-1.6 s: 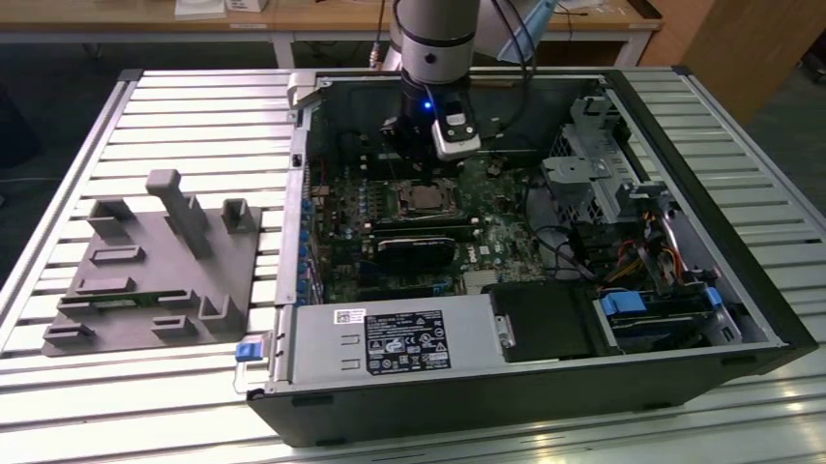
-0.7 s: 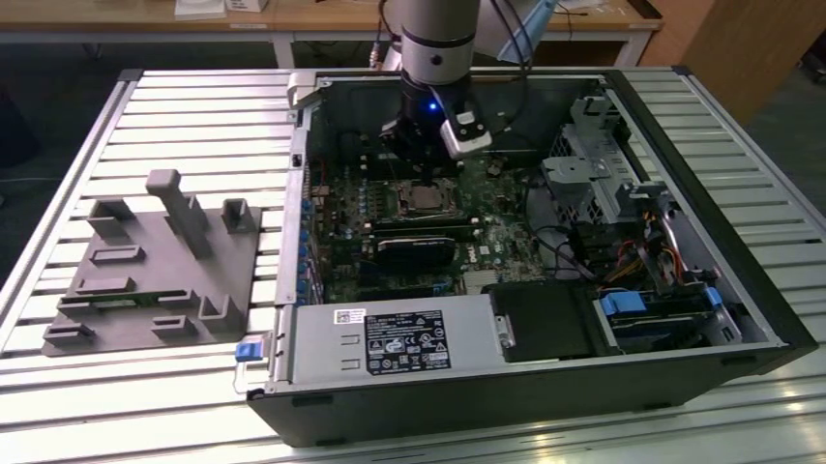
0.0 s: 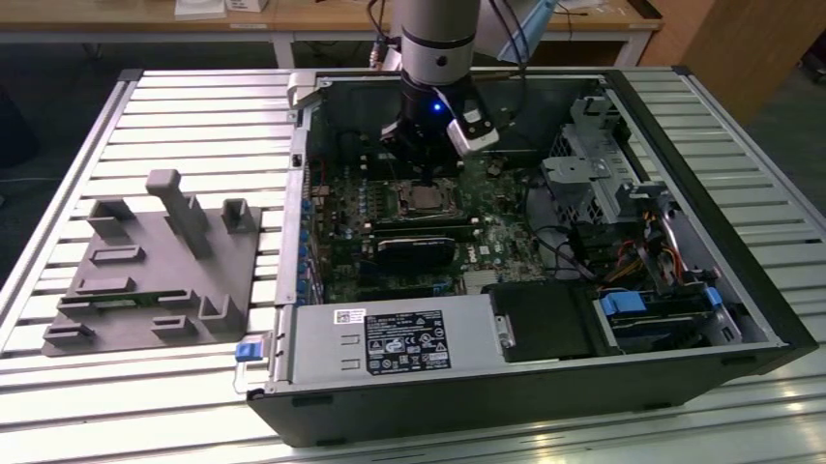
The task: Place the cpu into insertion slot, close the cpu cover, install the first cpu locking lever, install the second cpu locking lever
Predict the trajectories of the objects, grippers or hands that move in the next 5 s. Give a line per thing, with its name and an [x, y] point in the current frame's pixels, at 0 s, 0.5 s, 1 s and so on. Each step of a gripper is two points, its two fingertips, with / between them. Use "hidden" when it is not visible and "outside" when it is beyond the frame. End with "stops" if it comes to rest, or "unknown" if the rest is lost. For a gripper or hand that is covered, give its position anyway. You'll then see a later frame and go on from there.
gripper: [427, 191]/[427, 191] [427, 191]/[427, 191] [427, 191]/[426, 191] [426, 192]/[426, 192] [424, 193]/[423, 193] [422, 194]/[422, 194] [422, 196]/[422, 196] [419, 200]/[419, 200] [412, 201]/[411, 201] stops

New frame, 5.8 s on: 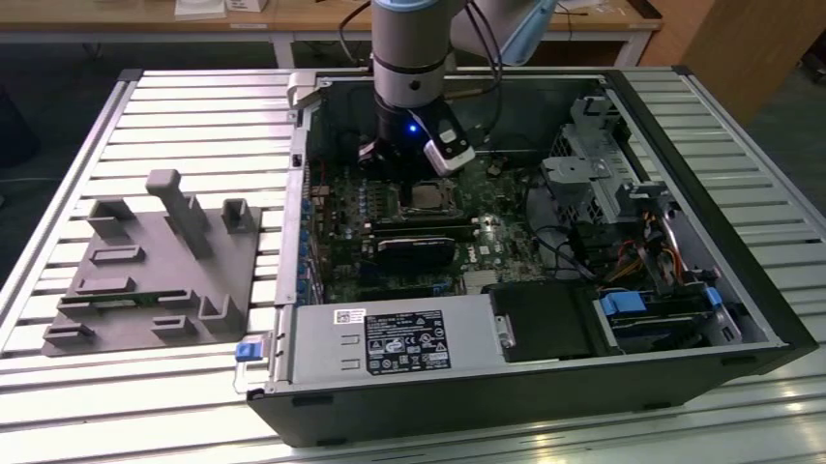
gripper: [407, 206]/[407, 206] [407, 206]/[407, 206] [410, 206]/[409, 206] [412, 205]/[411, 205] [412, 205]/[412, 205] [412, 201]/[412, 202] [413, 197]/[412, 197] [413, 195]/[413, 195] [417, 195]/[416, 195] [426, 194]/[426, 194] [430, 194]/[429, 194]

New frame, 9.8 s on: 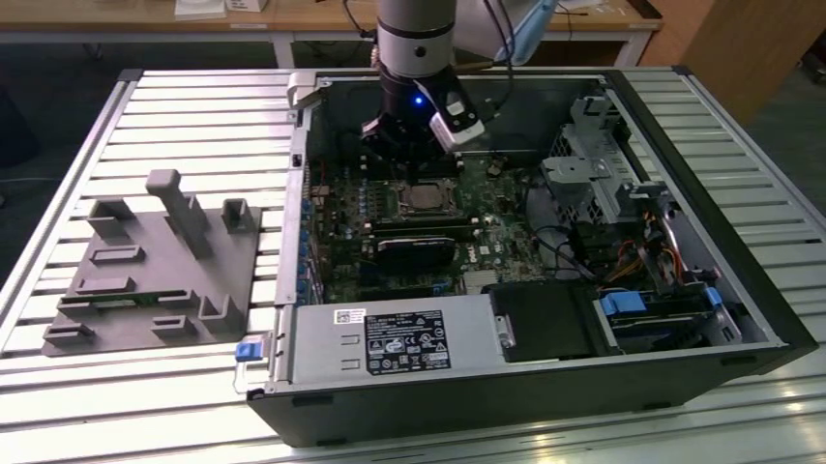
gripper: [413, 189]/[413, 189] [410, 189]/[410, 189] [408, 189]/[408, 189] [406, 190]/[406, 190] [402, 190]/[402, 190] [397, 190]/[397, 190] [390, 191]/[390, 191] [385, 189]/[385, 189] [382, 184]/[381, 184] [380, 178]/[380, 178] [380, 172]/[379, 172]

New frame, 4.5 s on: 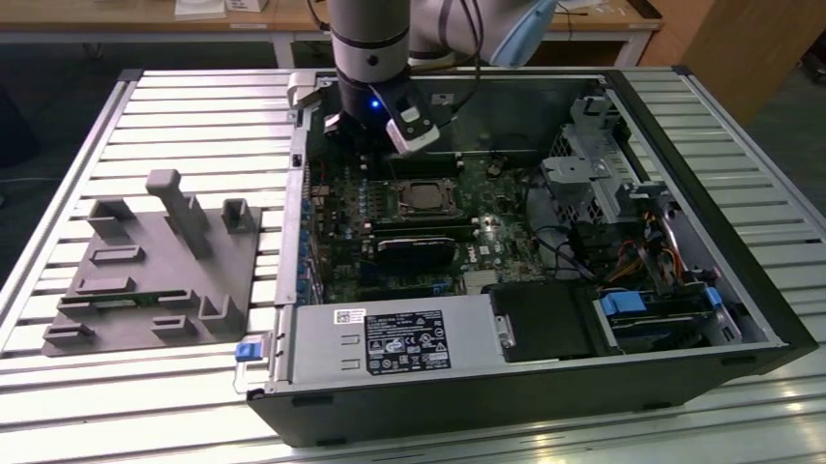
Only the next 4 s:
metal cpu locking lever: [391, 166] [391, 166] [391, 166] [391, 166] [392, 165] [395, 166] [402, 167] [409, 168] [417, 170]
gripper: [380, 178]/[380, 178] [380, 172]/[379, 172] [379, 168]/[379, 168] [380, 168]/[380, 168] [384, 168]/[384, 168] [391, 168]/[391, 168] [399, 167]/[398, 167] [407, 167]/[407, 167] [415, 166]/[414, 166]

